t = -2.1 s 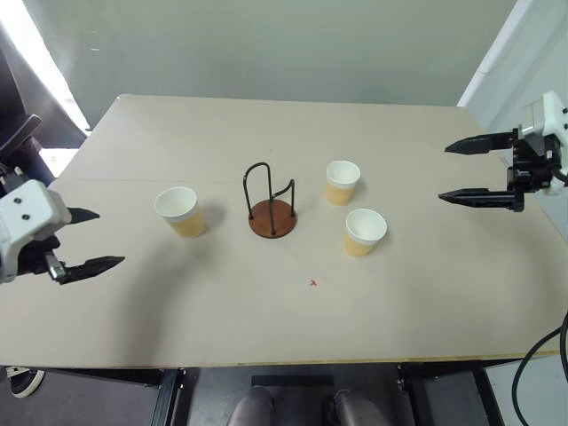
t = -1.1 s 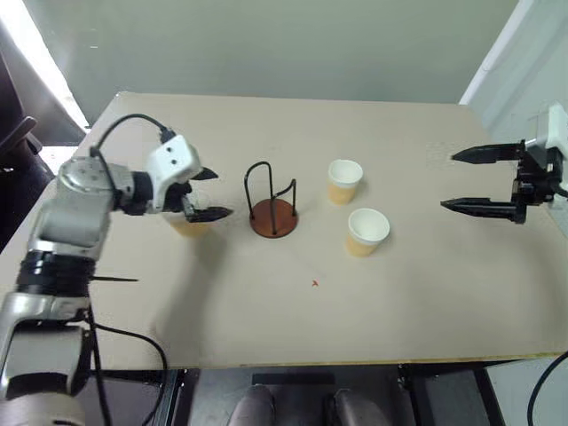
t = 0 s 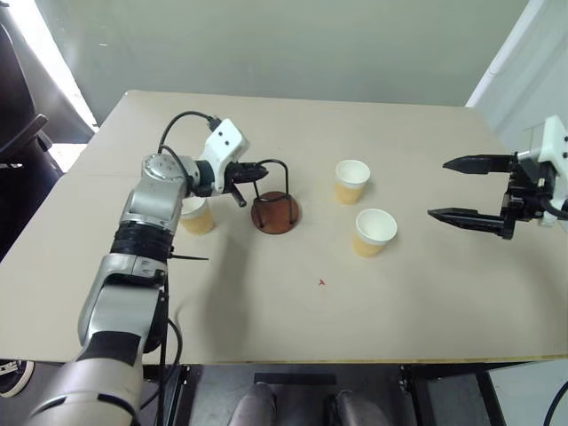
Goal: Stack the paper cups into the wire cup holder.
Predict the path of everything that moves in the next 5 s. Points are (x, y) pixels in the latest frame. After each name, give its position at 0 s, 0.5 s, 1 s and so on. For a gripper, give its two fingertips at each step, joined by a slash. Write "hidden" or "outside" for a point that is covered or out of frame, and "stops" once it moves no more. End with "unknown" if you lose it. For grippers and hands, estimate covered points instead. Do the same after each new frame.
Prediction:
wire cup holder with wooden base: (274, 201) (300, 250) (321, 285) (317, 279) (314, 280) (314, 280) (313, 281) (308, 281) (304, 280) stops
yellow and white paper cup: (374, 232) (374, 232) (374, 233) (374, 232) (370, 232) (372, 230) (369, 220) (334, 215) (330, 241) (302, 270) (300, 270)
yellow and white paper cup: (351, 181) (351, 182) (352, 183) (351, 183) (348, 183) (350, 183) (348, 182) (342, 182) (337, 182) (335, 181) (333, 181)
yellow and white paper cup: (191, 209) (192, 209) (193, 209) (193, 209) (189, 209) (190, 210) (186, 211) (181, 212) (174, 213) (171, 214) (169, 214)
left gripper: (265, 169)/(269, 172) (296, 211)/(300, 217) (322, 240)/(326, 248) (313, 234)/(318, 251) (276, 227)/(288, 268) (223, 225)/(237, 274) (219, 226)/(232, 277) (212, 221)/(223, 272) (187, 227)/(199, 282) (186, 232)/(199, 286) (186, 227)/(204, 280)
right gripper: (443, 165)/(427, 211) (417, 189)/(410, 239) (392, 214)/(394, 267) (390, 222)/(394, 272) (382, 221)/(385, 263) (370, 229)/(374, 262) (385, 216)/(369, 239) (362, 208)/(337, 240) (346, 238)/(329, 265) (326, 193)/(341, 236) (340, 159)/(339, 191)

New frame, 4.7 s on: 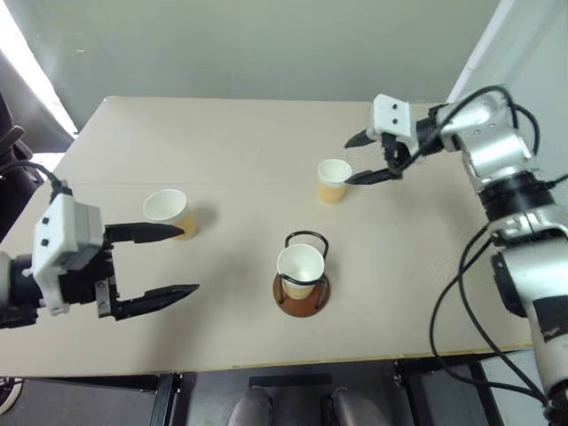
yellow and white paper cup: (334, 181) (332, 182) (334, 182) (337, 170) (321, 196) (310, 228) (298, 260) (299, 269) stops
yellow and white paper cup: (169, 214) (168, 214) (169, 214) (170, 214) (164, 217) (162, 217) (162, 217) (165, 217) (165, 214) (171, 205) (207, 190)
left gripper: (186, 232)/(200, 286) (187, 224)/(207, 276) (189, 219)/(213, 269) (195, 218)/(218, 268) (208, 222)/(225, 272) (211, 223)/(227, 272) (207, 225)/(224, 273) (171, 188)/(192, 228) (177, 187)/(191, 214) (185, 208)/(191, 217) (218, 199)/(223, 207)
right gripper: (344, 146)/(344, 182) (337, 167)/(335, 197) (333, 181)/(331, 202) (347, 168)/(338, 186) (346, 190)/(332, 216) (329, 225)/(319, 248) (305, 230)/(323, 272) (361, 155)/(365, 197) (388, 144)/(384, 186) (395, 147)/(388, 190) (396, 153)/(388, 197)

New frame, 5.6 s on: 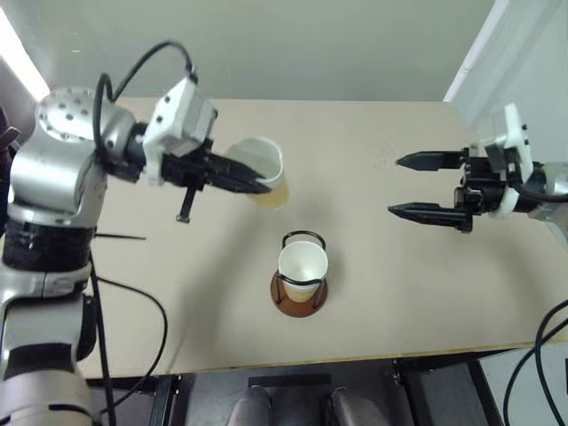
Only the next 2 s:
yellow and white paper cup: (260, 172) (292, 209) (305, 243) (309, 255) (309, 261)
left gripper: (265, 178)/(272, 190) (297, 221)/(299, 233) (308, 252)/(301, 265) (315, 235)/(293, 266) (310, 201)/(285, 246)
right gripper: (396, 162)/(387, 209) (398, 185)/(393, 235) (399, 198)/(396, 253) (400, 201)/(397, 257) (399, 204)/(399, 258)

